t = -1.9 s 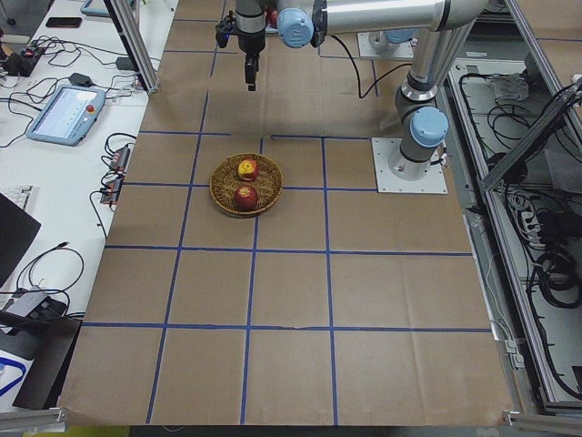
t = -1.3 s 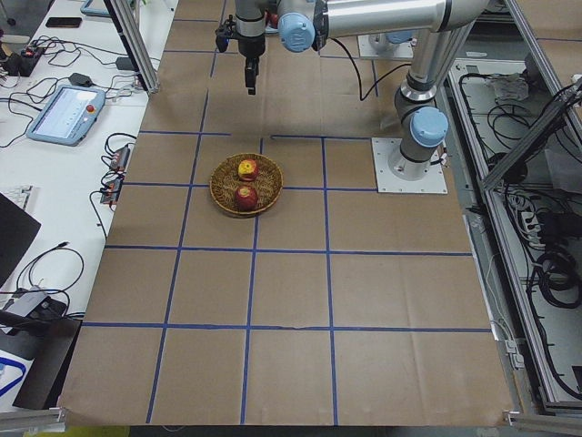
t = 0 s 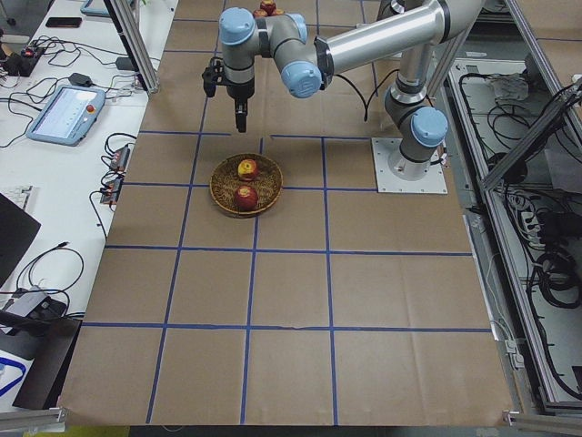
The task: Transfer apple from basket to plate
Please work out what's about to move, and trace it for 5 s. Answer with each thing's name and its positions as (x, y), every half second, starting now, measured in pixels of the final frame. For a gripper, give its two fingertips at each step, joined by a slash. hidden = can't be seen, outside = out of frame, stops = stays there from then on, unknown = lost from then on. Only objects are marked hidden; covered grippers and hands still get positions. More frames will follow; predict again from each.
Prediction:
red-yellow apple: (248, 169) (248, 169) (248, 169) (248, 154) (248, 133) (248, 111) (255, 95) (262, 82) stops
robot's left gripper: (238, 151)/(240, 129) (243, 171)/(246, 150) (250, 178)/(253, 158) (249, 178)/(251, 164) (240, 154)/(243, 143) (256, 107)/(259, 97) (271, 86)/(275, 78) (263, 88)/(267, 80) (263, 91)/(268, 83) (258, 87)/(266, 73) (254, 78)/(261, 61)

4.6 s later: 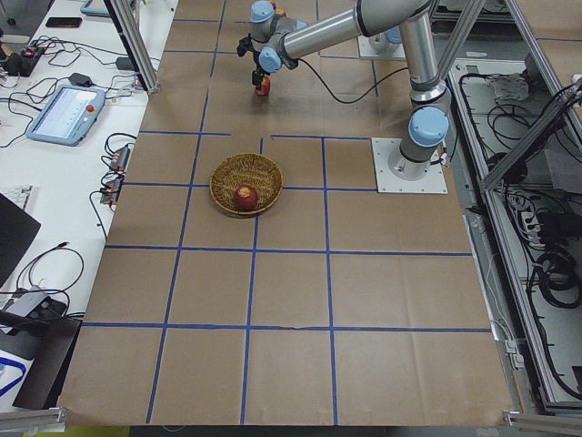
red-yellow apple: (262, 86) (262, 86) (262, 86) (262, 86) (262, 86) (262, 86) (262, 86) (262, 86) (263, 86) (260, 62) (257, 46)
robot's left gripper: (257, 85)/(265, 71) (256, 78)/(263, 61) (270, 78)/(276, 60) (279, 74)/(285, 56) (281, 73)/(287, 56) (283, 74)/(288, 57) (283, 73)/(287, 56) stops
robot's right gripper: outside outside (280, 2)/outside (264, 37)/(266, 24) (259, 68)/(260, 54) (260, 84)/(260, 70) (263, 91)/(263, 77) (264, 96)/(264, 83) (263, 94)/(263, 85) (259, 82)/(259, 74) (257, 40)/(257, 33)

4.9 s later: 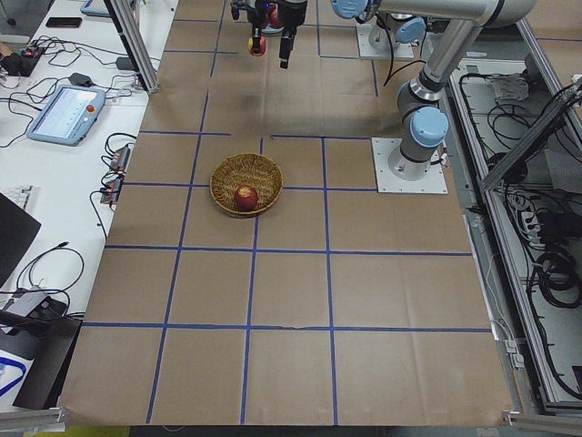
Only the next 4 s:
robot's right gripper: (257, 54)/(258, 46) (262, 15)/(261, 7) outside (270, 5)/outside (270, 10)/(269, 3) (269, 5)/outside outside outside outside

